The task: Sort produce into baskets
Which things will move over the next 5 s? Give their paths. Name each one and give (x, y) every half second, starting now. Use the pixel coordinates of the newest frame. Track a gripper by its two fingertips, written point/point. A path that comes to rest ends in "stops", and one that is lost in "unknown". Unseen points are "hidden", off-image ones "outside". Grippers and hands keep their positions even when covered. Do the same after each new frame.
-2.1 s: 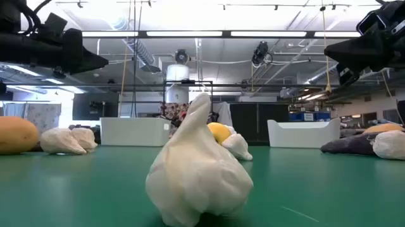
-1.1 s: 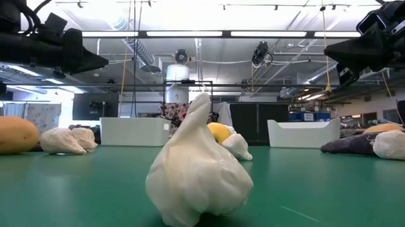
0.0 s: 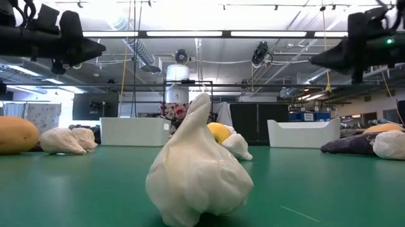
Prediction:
long tan potato: (384, 132) (384, 132) (384, 132) (384, 132) (385, 132) (385, 132) (325, 106) (308, 110) hidden hidden hidden
robot's left gripper: (103, 53)/(106, 49) (118, 68)/(121, 66) (144, 73)/(147, 72) (156, 85)/(159, 84) (156, 88)/(159, 87) (154, 92)/(157, 92) (153, 91)/(157, 91) (153, 92)/(157, 92) (151, 96)/(154, 96) stops
robot's right gripper: (310, 61)/(311, 63) (312, 79)/(313, 81) (300, 71)/(301, 74) (368, 107)/(381, 114) (370, 126)/(392, 126) (383, 138)/(402, 137) (319, 101)/(331, 104) (301, 107)/(312, 105) (304, 121)/(317, 116) (236, 95)/(247, 101) (207, 117)/(216, 119)

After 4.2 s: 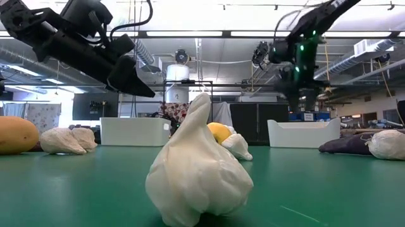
small yellow potato: hidden hidden hidden hidden (216, 121) (250, 90) (286, 116) hidden hidden hidden hidden
robot's left gripper: (151, 95)/(155, 95) (152, 94)/(155, 95) (151, 96)/(154, 97) (150, 97)/(153, 98) (149, 99)/(152, 101) (149, 99)/(152, 100) (149, 99)/(152, 101) (148, 102)/(151, 103) (140, 104)/(143, 104) (80, 100)/(82, 94) outside
robot's right gripper: (291, 113)/(304, 112) (218, 103)/(227, 111) (203, 120)/(212, 122) (205, 136)/(211, 137) (213, 119)/(218, 120) (247, 88)/(253, 89) (286, 116)/(295, 113) (282, 130)/(295, 126) (257, 95)/(269, 96) (220, 88)/(229, 97) (201, 105)/(208, 112)

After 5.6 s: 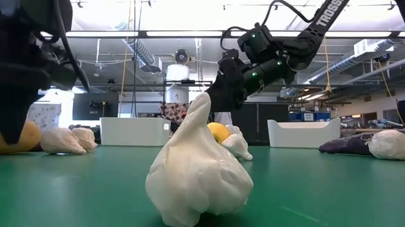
large tan potato: (12, 135) (47, 117) (147, 54) (175, 48) (182, 48) (205, 89) (263, 101) (302, 125) hidden hidden hidden
small white garlic bulb: (235, 147) (235, 147) (235, 147) (235, 147) (235, 147) (235, 147) (235, 147) (235, 147) (235, 147) (235, 147) (247, 132)
robot's left gripper: (4, 140)/(8, 145) (52, 123)/(49, 125) (151, 58)/(152, 63) (176, 51)/(183, 56) (184, 47)/(192, 53) (165, 84)/(173, 89) (145, 98)/(152, 106) (142, 99)/(149, 107) (159, 96)/(167, 99) (214, 118)/(227, 111) (222, 150)/(235, 147)
robot's right gripper: (197, 101)/(202, 111) (192, 91)/(197, 108) (178, 29)/(178, 57) (175, 25)/(179, 46) (176, 31)/(179, 48) (195, 83)/(202, 92) (253, 99)/(262, 99) (292, 132)/(304, 128) (279, 114)/(293, 113) (257, 88)/(268, 96) (256, 88)/(267, 96)

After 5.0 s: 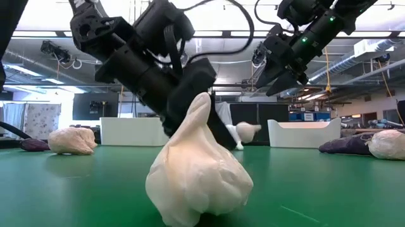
round yellow potato: hidden hidden (212, 135) (204, 138) hidden hidden hidden hidden (156, 139) (172, 94) (184, 57)
small white garlic bulb: (247, 132) (269, 138) (283, 143) stops
white garlic bulb: (231, 137) (229, 137) (227, 137) (227, 137) (227, 137) (229, 137) (234, 138) (239, 138) stops
robot's left gripper: (222, 150)/(235, 147) (225, 124)/(236, 121) (224, 98)/(232, 99) (188, 124)/(196, 131) (179, 79)/(186, 77) (164, 86)/(169, 86) (170, 109)/(177, 111) (182, 137)/(188, 143) (176, 147)/(182, 151) (193, 100)/(200, 97) (204, 59)/(210, 46)
robot's right gripper: (256, 88)/(267, 96) (252, 96)/(262, 108) (220, 79)/(223, 106) (217, 107)/(223, 110) (199, 123)/(205, 119) (196, 139)/(200, 138) (203, 142)/(207, 143) (210, 107)/(213, 110) (209, 100)/(213, 103) (194, 103)/(200, 114) (176, 55)/(183, 70)

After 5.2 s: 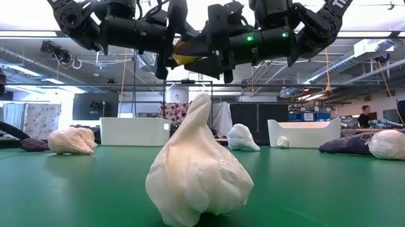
round yellow potato: (185, 52) (185, 54) (187, 59) (217, 76) (264, 99) (297, 126) hidden hidden hidden hidden hidden
robot's left gripper: (204, 56)/(210, 42) (204, 57)/(211, 43) (203, 59)/(212, 41) (192, 52)/(199, 34) (185, 74)/(190, 63) (184, 78)/(189, 68) (190, 70)/(189, 60) (205, 39)/(204, 27) (209, 23)/(209, 12) (210, 19)/(210, 9) (211, 10)/outside
robot's right gripper: (177, 51)/(185, 66) (180, 48)/(191, 63) (181, 51)/(189, 61) (202, 98)/(211, 103) (274, 106)/(284, 103) (289, 118)/(305, 113) (302, 104)/(312, 116) outside outside outside outside

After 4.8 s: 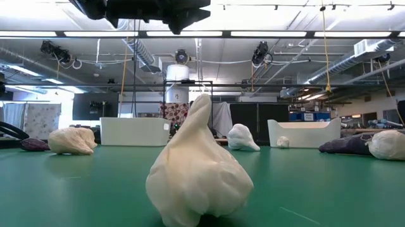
oval tan potato: hidden hidden hidden hidden (299, 82) (288, 113) hidden hidden hidden hidden hidden
long purple eggplant: (359, 144) (359, 144) (359, 144) (359, 144) (359, 144) (359, 144) (359, 144) (359, 146) (355, 139) (349, 130) (268, 76)
robot's left gripper: (211, 13)/(211, 3) (211, 10)/outside (211, 10)/outside (206, 38)/(210, 32) (203, 68)/(206, 63) (201, 72)/(204, 68) (200, 74)/(203, 71) (200, 74)/(202, 71) (200, 73)/(203, 71) (204, 76)/(208, 73) (237, 75)/(242, 67)
robot's right gripper: outside outside outside (308, 53)/(323, 53) (293, 83)/(305, 76) (280, 95)/(295, 89) (301, 109)/(311, 105) (354, 141)/(365, 133) (361, 149)/(373, 145) (316, 125)/(319, 125) (245, 49)/(249, 52)

